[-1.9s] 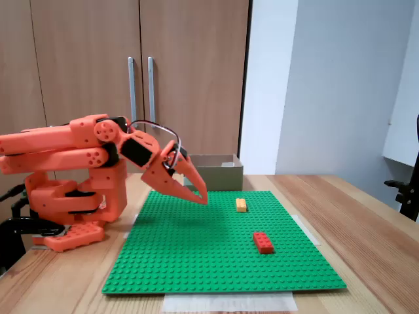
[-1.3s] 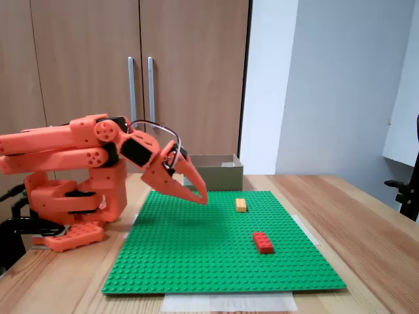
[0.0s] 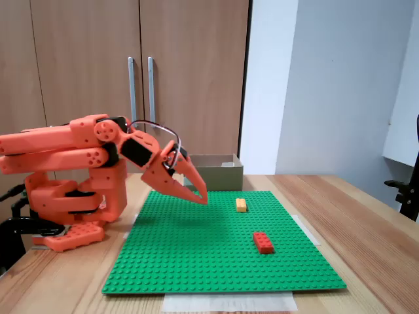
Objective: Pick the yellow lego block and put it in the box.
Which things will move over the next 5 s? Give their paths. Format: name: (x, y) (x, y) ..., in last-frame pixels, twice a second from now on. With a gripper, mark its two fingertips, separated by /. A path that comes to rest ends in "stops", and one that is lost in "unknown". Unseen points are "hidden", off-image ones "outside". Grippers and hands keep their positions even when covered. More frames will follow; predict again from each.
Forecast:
gripper: (202, 215)/(202, 215) (202, 215)/(202, 215) (202, 215)/(202, 215) (202, 215)/(202, 215) (202, 215)/(202, 215) (202, 215)/(202, 215) (202, 215)/(202, 215) (202, 215)/(202, 215) (202, 214)/(202, 214) (198, 217)/(198, 217) (206, 196)/(206, 196)

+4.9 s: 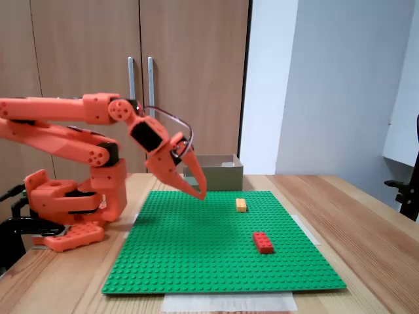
gripper: (204, 201)/(204, 201) (211, 177)/(213, 176) (227, 170)/(238, 167) (236, 181)/(249, 179) (243, 190)/(255, 188) (244, 192)/(256, 190) (244, 188)/(256, 185) (242, 194)/(253, 191) (240, 199)/(252, 198) (237, 201)/(248, 200) (237, 198)/(245, 197)

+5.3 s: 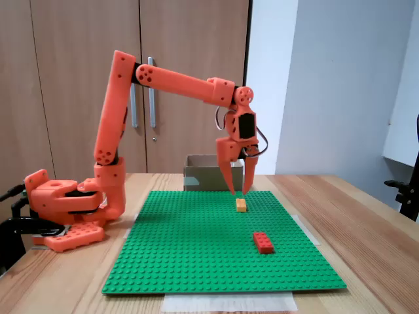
yellow lego block: (241, 205) (241, 205) (241, 205) (241, 206) (241, 206) (242, 205) (238, 203) (237, 187) (228, 159) (214, 127) (213, 126)
gripper: (236, 196)/(244, 196) (233, 198)/(258, 198) (230, 204)/(253, 205) (232, 210)/(253, 211) (237, 210)/(256, 210) (235, 210)/(249, 210) (234, 210)/(241, 210) (234, 196)/(241, 195) (222, 160)/(229, 158) (211, 132)/(216, 129) (210, 132)/(214, 130)

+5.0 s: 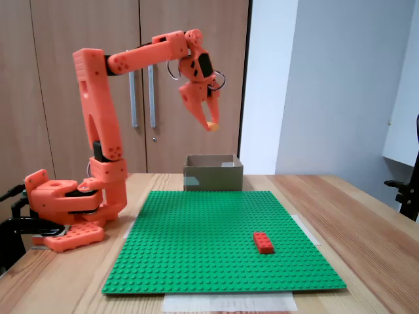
yellow lego block: (213, 126) (212, 151) hidden hidden hidden hidden hidden hidden hidden hidden hidden
gripper: (210, 132)/(214, 130) (208, 156)/(212, 155) (208, 170)/(212, 168) (210, 180)/(214, 178) (212, 181)/(216, 179) (208, 182)/(214, 179) (209, 171)/(216, 168) (221, 147)/(221, 147) (236, 121)/(236, 121) (242, 112)/(242, 112) (225, 139)/(225, 139)

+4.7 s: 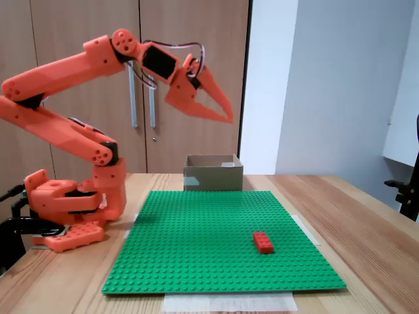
gripper: (235, 121)/(235, 121) (219, 152)/(219, 152) (207, 180)/(207, 180) (203, 203)/(203, 203) (200, 211)/(200, 211) (198, 216)/(198, 216) stops

